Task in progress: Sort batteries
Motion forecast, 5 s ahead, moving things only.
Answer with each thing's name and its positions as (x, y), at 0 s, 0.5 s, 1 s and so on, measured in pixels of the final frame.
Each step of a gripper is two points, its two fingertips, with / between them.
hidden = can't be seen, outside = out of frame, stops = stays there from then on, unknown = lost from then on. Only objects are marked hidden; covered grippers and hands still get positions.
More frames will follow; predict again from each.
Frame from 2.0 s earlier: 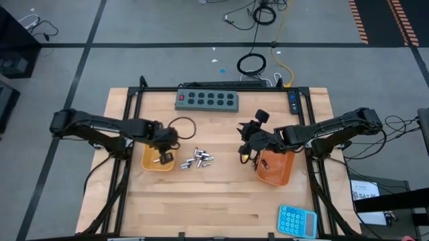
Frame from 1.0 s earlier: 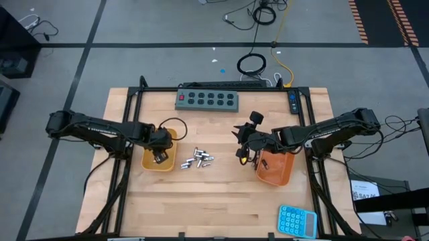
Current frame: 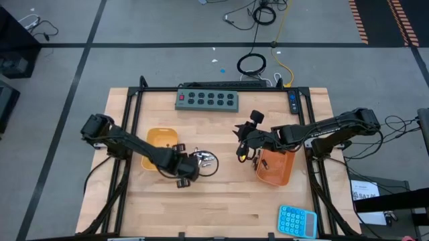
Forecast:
robot's left gripper: (188, 161)/(189, 169) (194, 151)/(196, 159) (194, 155)/(195, 162) (193, 155)/(194, 162) (193, 159)/(193, 160) (193, 158)/(193, 160) (185, 152)/(185, 153) (167, 145)/(169, 150) (179, 153)/(181, 163) (182, 177)/(182, 185) (186, 170)/(186, 178)

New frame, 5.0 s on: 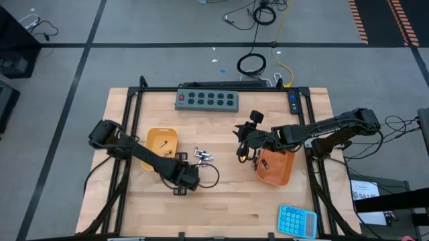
robot's left gripper: (186, 170)/(186, 178) (186, 174)/(186, 175) (186, 165)/(186, 166) (168, 148)/(168, 149) (165, 147)/(166, 149) (164, 146)/(166, 149) (178, 143)/(180, 149) (183, 157)/(184, 165) (186, 161)/(185, 169) (188, 163)/(187, 169) (188, 166)/(188, 167)

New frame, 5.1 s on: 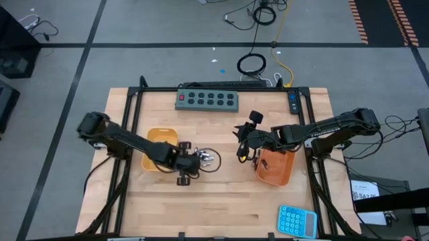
silver battery: (201, 151) (201, 151) (201, 151) (201, 151) hidden hidden hidden hidden (205, 141) (207, 136) hidden
robot's left gripper: (193, 164)/(193, 165) (172, 147)/(173, 149) (171, 145)/(173, 149) (187, 149)/(189, 154) (197, 157)/(199, 165) (198, 157)/(201, 164) (194, 158)/(197, 165) (196, 156)/(198, 163) (196, 161)/(196, 163) (182, 153)/(183, 155) (163, 151)/(164, 155)
robot's right gripper: (233, 131)/(235, 127) (233, 131)/(235, 127) (232, 132)/(234, 128) (229, 132)/(230, 128) (229, 132)/(230, 128) (229, 132)/(231, 128) (229, 132)/(231, 128) (229, 132)/(231, 128) (230, 132)/(231, 128) (221, 132)/(223, 128) (207, 128)/(208, 125)

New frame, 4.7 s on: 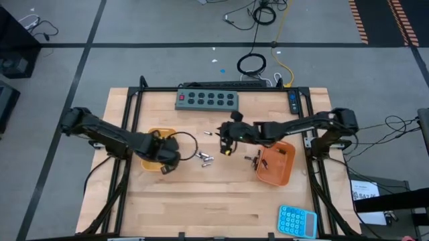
robot's left gripper: (168, 151)/(168, 153) (163, 148)/(167, 154) (171, 146)/(174, 153) (172, 146)/(175, 153) (172, 147)/(174, 154) (184, 149)/(186, 156) (189, 149)/(192, 156) stops
robot's right gripper: (215, 133)/(217, 129) (207, 124)/(208, 121) (210, 126)/(212, 122) (211, 125)/(212, 122) (211, 125)/(211, 123) (217, 128)/(218, 121) (217, 125)/(216, 117) (216, 123)/(215, 115) (214, 122)/(214, 116) (216, 118)/(217, 114) (224, 117)/(225, 113)

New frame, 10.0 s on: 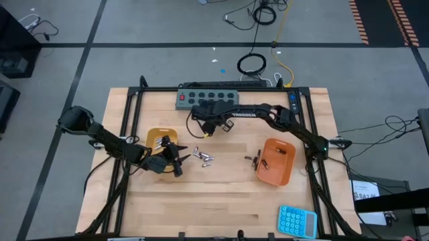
robot's right gripper: (219, 116)/(215, 113) (221, 116)/(216, 115) (215, 109)/(210, 109) (216, 111)/(212, 111) (218, 115)/(214, 114) (242, 122)/(244, 118) (254, 129)/(258, 126) (251, 124)/(255, 122) (235, 119)/(239, 117) (218, 110)/(223, 109) (212, 137)/(216, 134)

